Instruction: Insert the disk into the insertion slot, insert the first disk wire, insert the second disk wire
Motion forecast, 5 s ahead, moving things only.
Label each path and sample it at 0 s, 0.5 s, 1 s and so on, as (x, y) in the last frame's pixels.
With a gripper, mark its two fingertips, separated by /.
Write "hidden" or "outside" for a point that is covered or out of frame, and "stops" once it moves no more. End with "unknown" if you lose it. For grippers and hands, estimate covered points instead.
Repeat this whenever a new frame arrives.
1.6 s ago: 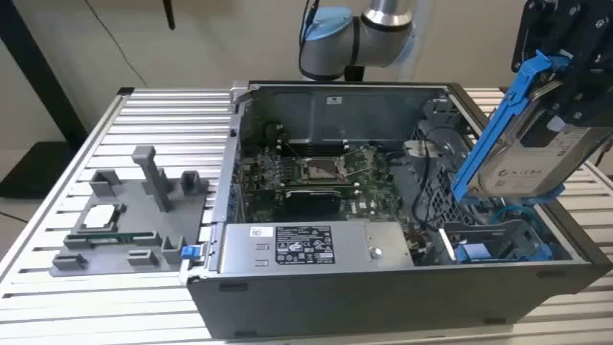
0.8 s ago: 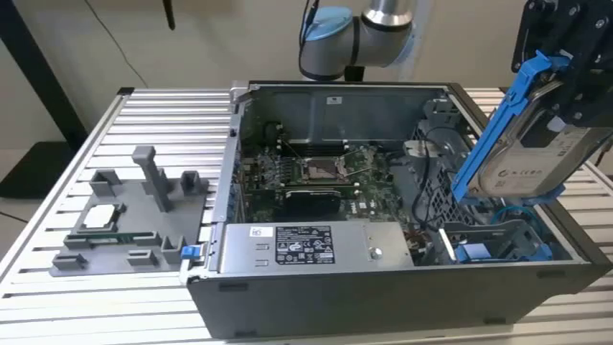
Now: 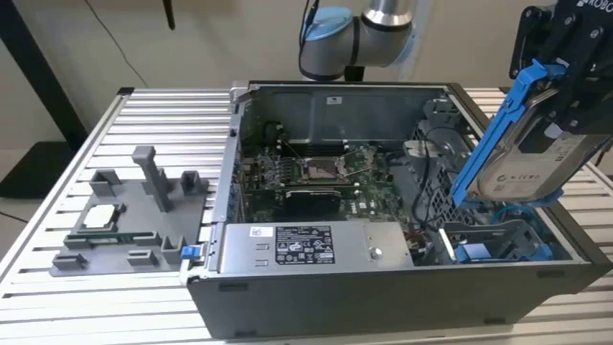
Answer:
hard disk in blue caddy: (541, 139) (540, 142) (539, 145) (538, 147) (537, 150) (536, 153) (535, 155) (534, 157) (532, 161) (530, 165) (528, 169)
gripper: (523, 141)/(523, 141) (521, 145)/(521, 145) (520, 149)/(520, 149) (521, 153)/(521, 153) (521, 154)/(521, 154) (520, 155)/(520, 155) (519, 156)/(519, 156) (518, 159)/(518, 159) (517, 161)/(517, 161) (515, 164)/(515, 164) (514, 169)/(514, 169)

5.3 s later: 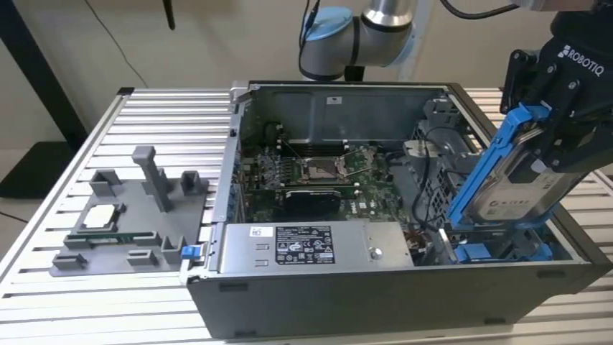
hard disk in blue caddy: (527, 172) (525, 176) (523, 180) (521, 184) (520, 187) (518, 189) (517, 191) (516, 194) (514, 197) (512, 201) (509, 206)
gripper: (512, 172)/(512, 172) (511, 176)/(511, 176) (511, 180)/(511, 180) (510, 183)/(510, 183) (509, 186)/(509, 186) (508, 188)/(508, 188) (506, 191)/(506, 191) (506, 192)/(506, 192) (503, 195)/(503, 195) (498, 199)/(498, 199) (494, 203)/(494, 203)

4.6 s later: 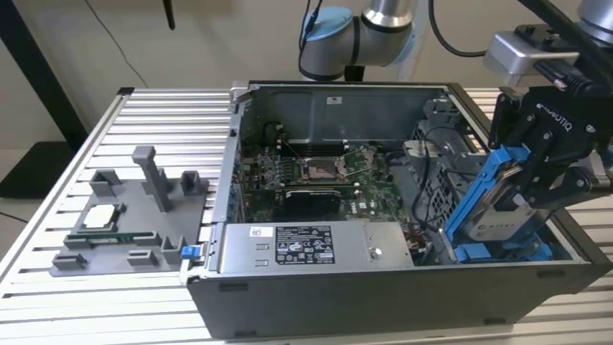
hard disk in blue caddy: (511, 202) (509, 207) (506, 211) (489, 239) (483, 250) stops
gripper: (498, 200)/(498, 200) (493, 204)/(493, 204) (492, 206)/(492, 206) (480, 171)/(519, 231) (482, 167)/(522, 227) (482, 163)/(521, 222) (479, 156)/(517, 214) (477, 150)/(512, 206) (482, 147)/(518, 203) stops

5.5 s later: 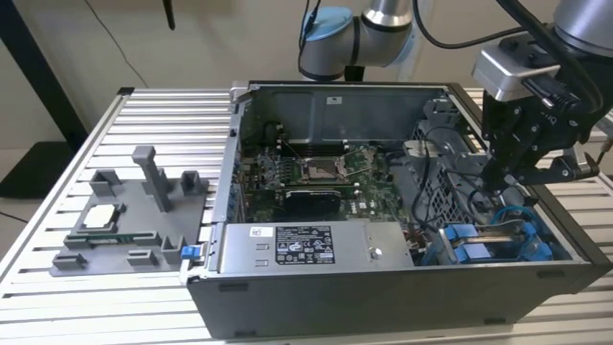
gripper: (478, 148)/(522, 204) (478, 148)/(521, 203) (478, 149)/(521, 204) (493, 181)/(493, 181) (493, 181)/(493, 181) (493, 183)/(493, 183) (499, 187)/(499, 187) (502, 189)/(502, 189) (502, 192)/(502, 192) stops

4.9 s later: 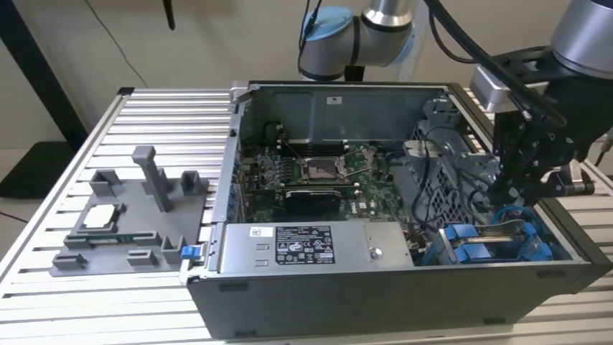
gripper: (502, 196)/(502, 196) (502, 198)/(502, 198) (505, 199)/(505, 199) (506, 201)/(506, 201) (508, 203)/(508, 203) (510, 204)/(510, 204) (511, 205)/(511, 205) (513, 206)/(513, 206) (513, 209)/(513, 209) (511, 212)/(511, 212) (511, 214)/(511, 214)

